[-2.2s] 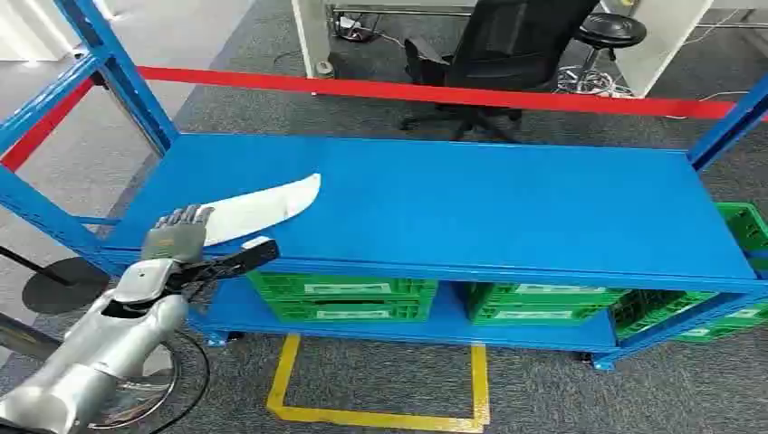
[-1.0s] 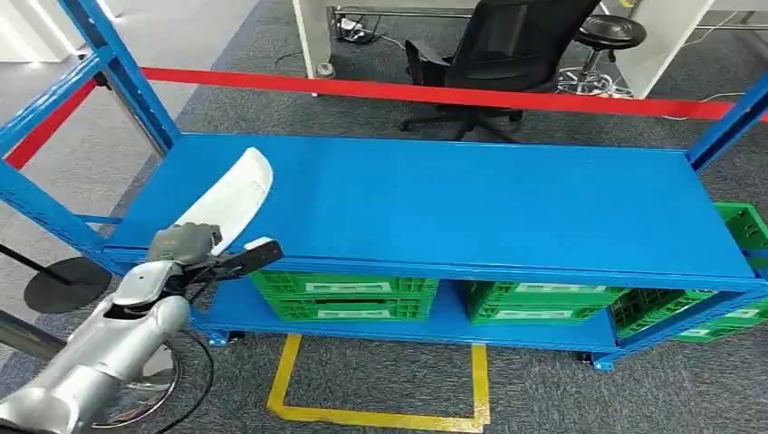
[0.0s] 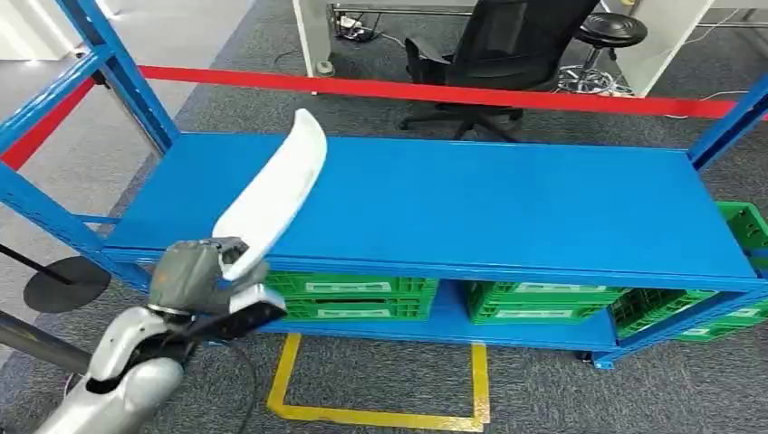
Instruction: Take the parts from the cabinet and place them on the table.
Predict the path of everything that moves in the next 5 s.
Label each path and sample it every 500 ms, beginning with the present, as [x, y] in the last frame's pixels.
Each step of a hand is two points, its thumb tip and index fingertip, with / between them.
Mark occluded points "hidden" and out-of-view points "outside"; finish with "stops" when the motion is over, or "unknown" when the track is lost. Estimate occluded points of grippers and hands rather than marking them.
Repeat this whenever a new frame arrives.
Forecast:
white curved plastic part: [274, 200] [289, 216] [275, 230] [246, 227] [227, 224] [225, 221] [224, 216] [225, 211] [234, 209] [247, 209] [252, 207]
left robot hand: [264, 269]/[244, 247] [281, 297]/[251, 279] [272, 331]/[232, 312] [258, 332]/[214, 311] [249, 331]/[203, 309] [250, 326]/[202, 305] [252, 319]/[201, 300] [253, 313]/[203, 295] [259, 309]/[211, 289] [266, 307]/[222, 284] [270, 304]/[225, 284]

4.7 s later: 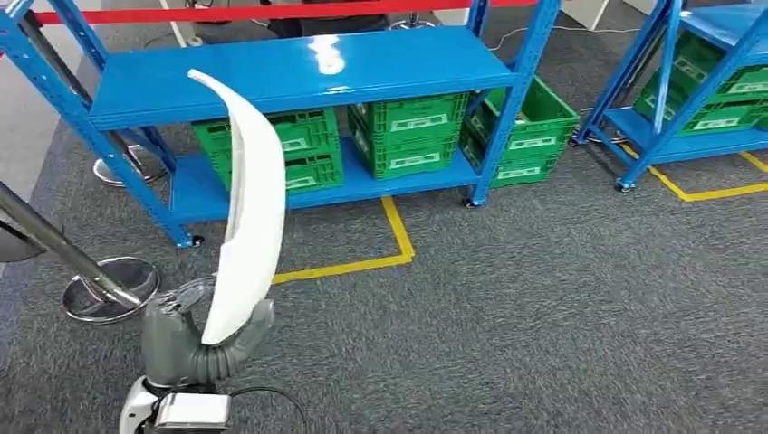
white curved plastic part: [248, 206] [254, 207] [230, 203] [220, 199] [215, 193] [210, 192] [212, 190] [220, 191] [235, 193] [246, 195] [249, 195]
left robot hand: [269, 303]/[223, 283] [271, 305]/[226, 284] [253, 295]/[204, 280] [241, 289]/[192, 274] [236, 279]/[187, 266] [229, 274]/[182, 260] [228, 270]/[182, 255] [233, 269]/[186, 254] [244, 270]/[198, 252] [252, 270]/[207, 250] [253, 269]/[209, 249]

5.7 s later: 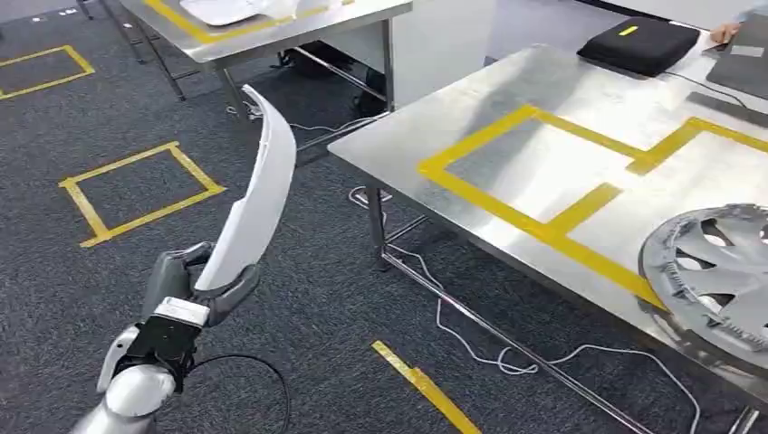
white curved plastic part: [254, 197] [256, 196] [250, 194] [241, 193] [242, 191] [242, 190] [248, 188] [258, 186] [269, 176] [282, 169] [289, 173]
left robot hand: [254, 267]/[212, 248] [257, 265]/[214, 246] [252, 262]/[210, 243] [245, 259]/[203, 242] [245, 258]/[203, 240] [246, 256]/[203, 239] [249, 254]/[208, 236] [255, 251]/[216, 231] [267, 239]/[232, 219] [280, 225]/[249, 206] [290, 223]/[265, 200]

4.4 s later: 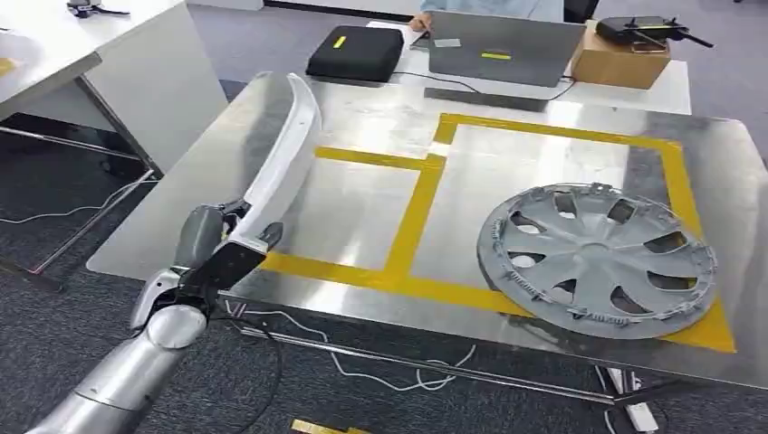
white curved plastic part: [280, 169] [290, 170] [283, 183] [276, 195] [274, 200] [273, 200] [264, 200] [268, 185] [271, 167] [273, 145] [288, 120]
left robot hand: [277, 227]/[245, 207] [290, 221]/[264, 199] [289, 230]/[267, 206] [288, 240]/[269, 212] [277, 260]/[247, 216] [248, 291]/[199, 224] [62, 358]/[34, 288] outside outside outside outside

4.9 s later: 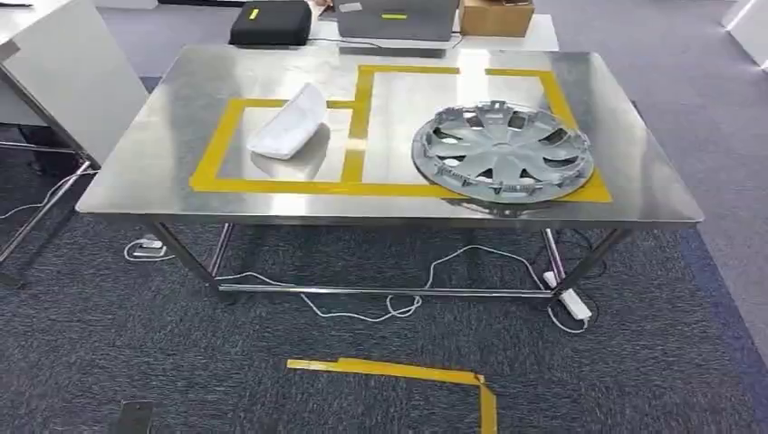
white curved plastic part: [289, 123] [282, 108] [307, 84] [311, 68] [342, 52] [401, 47] [507, 40] [596, 43] [701, 67] hidden hidden

